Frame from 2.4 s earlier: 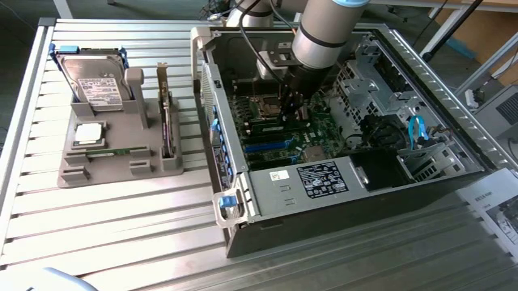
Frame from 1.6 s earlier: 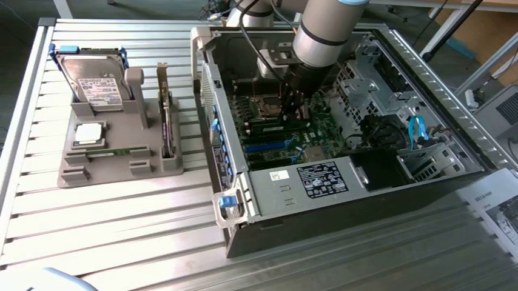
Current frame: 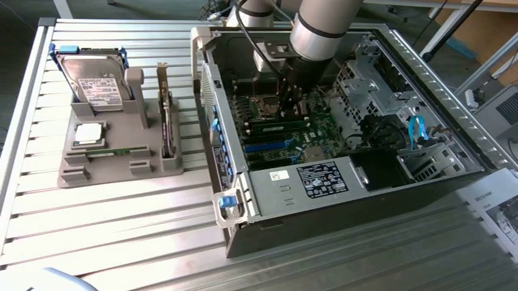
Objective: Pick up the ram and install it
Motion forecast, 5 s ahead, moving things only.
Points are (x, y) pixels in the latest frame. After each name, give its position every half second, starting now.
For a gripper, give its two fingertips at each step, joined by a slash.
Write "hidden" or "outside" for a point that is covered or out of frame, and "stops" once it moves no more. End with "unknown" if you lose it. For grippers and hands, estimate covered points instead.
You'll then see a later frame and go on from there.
gripper: (282, 119)/(282, 119) (276, 120)/(276, 120) (273, 120)/(273, 120) (270, 120)/(270, 120) (267, 121)/(267, 121) (265, 121)/(265, 121) (262, 121)/(262, 121) (259, 121)/(259, 122) stops

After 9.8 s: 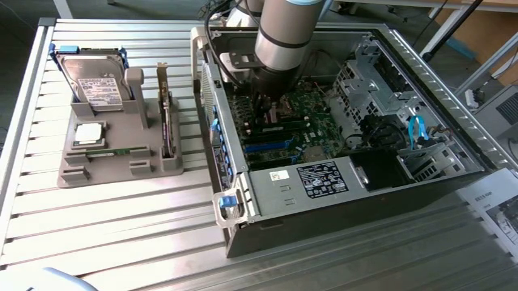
gripper: (256, 127)/(256, 127) (256, 127)/(256, 128) (256, 128)/(256, 128) (256, 127)/(256, 127) (257, 125)/(257, 126) (257, 123)/(257, 123) (258, 120)/(258, 120) (259, 117)/(259, 117) (259, 115)/(259, 115) (260, 113)/(260, 113) (261, 111)/(261, 111)

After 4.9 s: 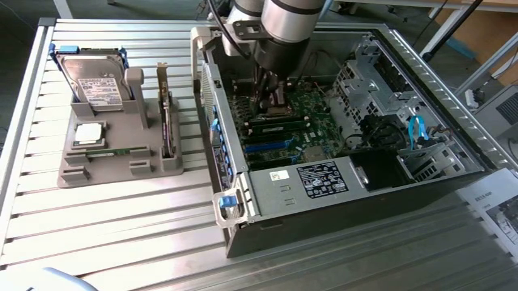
gripper: (260, 111)/(260, 111) (261, 109)/(261, 109) (261, 107)/(261, 107) (262, 107)/(262, 107) (265, 107)/(265, 107) (271, 106)/(271, 106) (278, 106)/(278, 106) (284, 105)/(284, 105) (290, 104)/(290, 105) stops

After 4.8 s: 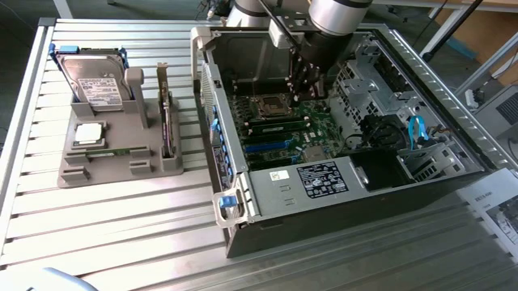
gripper: (293, 104)/(293, 104) (294, 102)/(294, 102) (295, 98)/(295, 98) (296, 95)/(296, 95) (297, 92)/(297, 92) stops

